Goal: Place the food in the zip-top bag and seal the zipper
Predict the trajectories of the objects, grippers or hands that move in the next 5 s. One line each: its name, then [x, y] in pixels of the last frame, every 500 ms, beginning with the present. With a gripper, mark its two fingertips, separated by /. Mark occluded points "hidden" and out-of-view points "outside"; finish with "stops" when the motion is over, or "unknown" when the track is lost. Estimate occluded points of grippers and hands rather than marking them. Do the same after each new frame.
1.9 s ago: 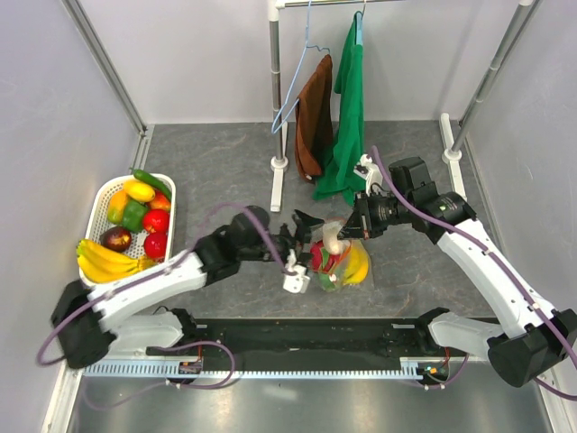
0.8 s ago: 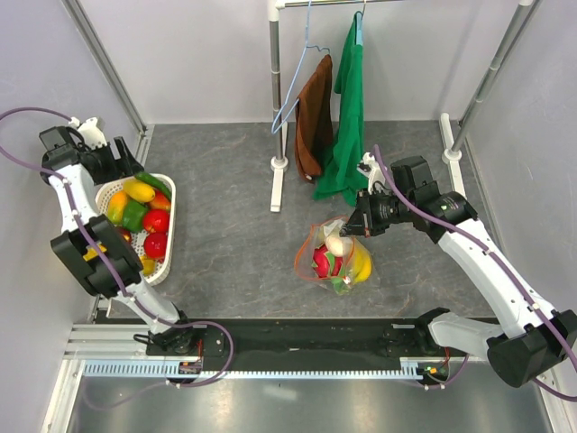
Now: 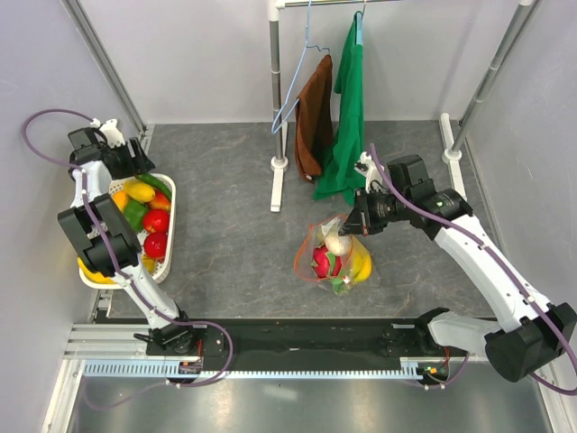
green cucumber: [153, 182] [156, 183] [202, 167] [277, 210] [323, 257] hidden hidden [328, 263] stops
robot's left gripper: [135, 170]/[154, 166] [149, 174]/[157, 172] [156, 145]/[165, 146] [297, 216]/[298, 230] [331, 246]/[334, 257] [338, 237]/[340, 250] [338, 236]/[336, 269] [247, 182]/[267, 209] [173, 200]/[197, 204] [131, 204]/[157, 210] [106, 230]/[133, 243]

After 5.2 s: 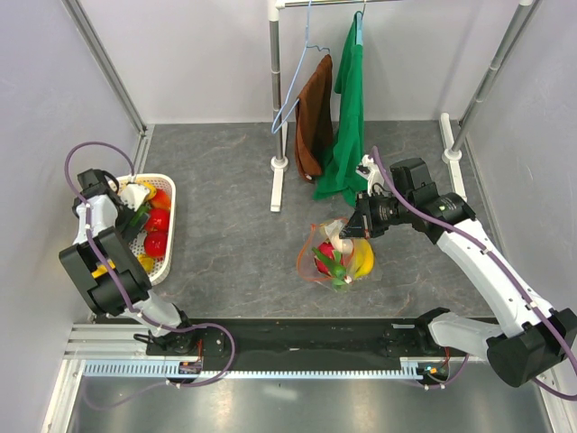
green cucumber: [328, 263] [328, 263] [328, 263] [328, 263] [328, 263] [328, 263] [331, 263] [333, 263] [334, 263] [335, 263] [340, 266]
dark red apple: hidden hidden hidden hidden [131, 217] [249, 196] [321, 249] [328, 246] [317, 258] [316, 257] hidden
robot's left gripper: [101, 227]/[127, 243] [103, 232]/[127, 249] [104, 232]/[128, 249] [108, 229]/[129, 243] [109, 212]/[131, 226] [234, 178]/[246, 206] [317, 236]/[316, 265] [320, 226]/[324, 254] [302, 239]/[301, 270] [308, 271]/[303, 286] [309, 272]/[309, 272]

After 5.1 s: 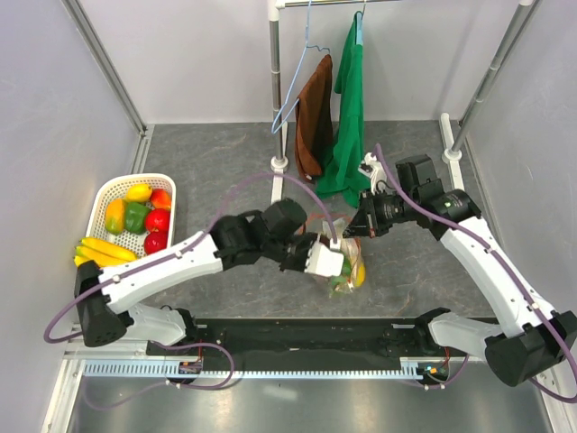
clear zip-top bag: [334, 253] [331, 257] [326, 262] [322, 265] [318, 264] [317, 261] [318, 260] [319, 255] [319, 246] [319, 245] [318, 254]
green cucumber: [341, 267] [338, 269] [335, 268] [331, 261] [330, 254] [328, 254] [328, 258] [329, 253] [330, 244] stops
dark red apple: hidden hidden hidden [302, 265] [298, 261] [296, 258] [299, 255] [300, 251] [300, 242] [300, 242] [300, 255]
small yellow banana bunch: [354, 269] [342, 273] [337, 276] [333, 276] [330, 275] [328, 274] [327, 275] [329, 271] [331, 264] [332, 262] hidden
white radish: [341, 247] hidden hidden hidden [322, 244] [320, 243] [323, 244] [323, 239] [323, 230] [322, 229] [317, 235]
robot's left gripper: [317, 261]/[317, 261] [322, 275]/[322, 275] [321, 279]/[321, 279] [317, 275]/[317, 275] [314, 264]/[314, 264] [311, 263]/[311, 263] [308, 264]/[308, 264] [310, 250]/[310, 250] [313, 239]/[313, 239] [314, 238]/[314, 239] [327, 223]/[328, 244]
robot's right gripper: [344, 234]/[344, 234] [327, 228]/[327, 228] [319, 231]/[324, 223] [366, 255]/[372, 243] [354, 268]/[358, 257] [351, 253]/[351, 253] [357, 240]/[357, 240] [363, 274]/[369, 250] [347, 255]/[351, 242] [347, 242]/[347, 242] [347, 245]/[347, 245]

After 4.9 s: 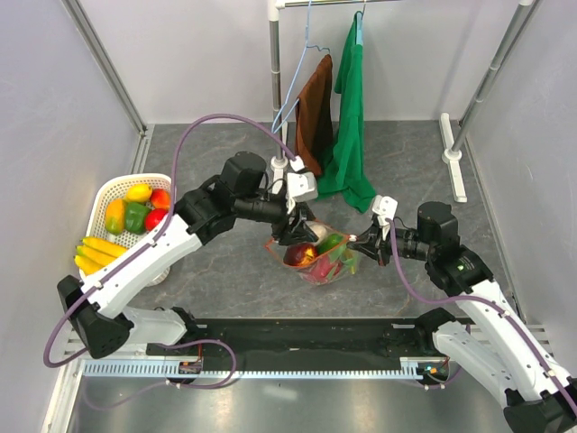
clear zip-top bag: [317, 253] [321, 256] [322, 257] [323, 259] [324, 256] [326, 251] [328, 250] [330, 251] [331, 255] [329, 257] [318, 258]
green cucumber: [328, 244] [334, 250] [335, 253] [336, 254] [335, 250] [334, 246] [335, 245] [336, 245] [339, 252] [338, 254] [327, 250]
dark red apple: [300, 255] [300, 254] [302, 256] [303, 258] [302, 249] [300, 243] [300, 239] [302, 240] [304, 256] [303, 258] [291, 249]
small yellow banana bunch: hidden hidden hidden hidden [351, 261] [349, 255] [351, 253] [353, 253] [350, 246] [348, 247] [334, 260]
white radish: [317, 235] hidden hidden hidden hidden [325, 232] [328, 232] [330, 233] [328, 240] [327, 241] [320, 240]
robot's left gripper: [316, 220]/[319, 239] [355, 229]/[353, 252] [359, 243]/[358, 250] [349, 246]/[348, 248] [324, 240]/[324, 243] [304, 233]/[304, 235] [287, 233]/[287, 235] [271, 233]/[271, 235] [296, 227]/[296, 246] [323, 253]/[324, 267] [315, 241]/[315, 241]
robot's right gripper: [347, 244]/[347, 244] [349, 249]/[349, 249] [351, 251]/[351, 251] [354, 251]/[354, 251] [360, 245]/[360, 245] [366, 239]/[366, 239] [371, 238]/[371, 238] [375, 238]/[375, 238] [368, 242]/[368, 242] [368, 242]/[368, 242] [357, 248]/[374, 225]

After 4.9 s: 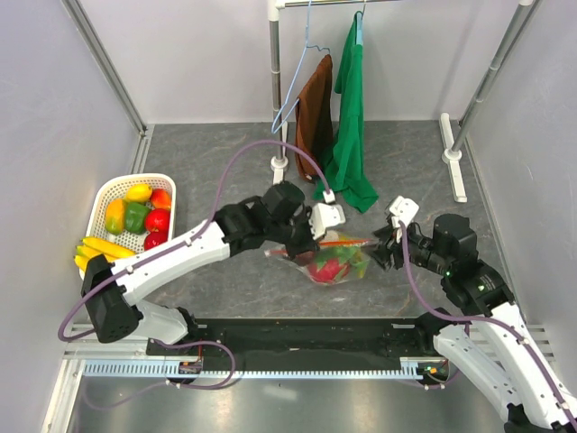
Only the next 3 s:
clear zip-top bag: [326, 257] [296, 243] [297, 240] [303, 257] [304, 247] stops
green cucumber: [336, 252] [305, 234] [313, 247] [319, 274] [323, 262] stops
dark red apple: [300, 253] [268, 239] [276, 251] hidden hidden [285, 271] [285, 271]
small yellow banana bunch: [347, 253] [306, 255] [301, 225] [302, 227] [298, 220] stops
white radish: [327, 240] hidden hidden hidden hidden [298, 243] [298, 243]
pink dragon fruit: [328, 269] [294, 259] [296, 252] hidden hidden [291, 253] [291, 253]
robot's left gripper: [319, 248]/[319, 248] [293, 227]/[293, 227] [298, 234]/[298, 234] [302, 288]/[302, 288] [308, 265]/[310, 295] [273, 204]/[285, 235] [201, 217]/[227, 236]
robot's right gripper: [361, 247]/[372, 233] [354, 243]/[375, 221] [354, 232]/[378, 215] [353, 234]/[377, 221] [354, 237]/[377, 224] [360, 235]/[385, 222] [374, 232]/[401, 222]

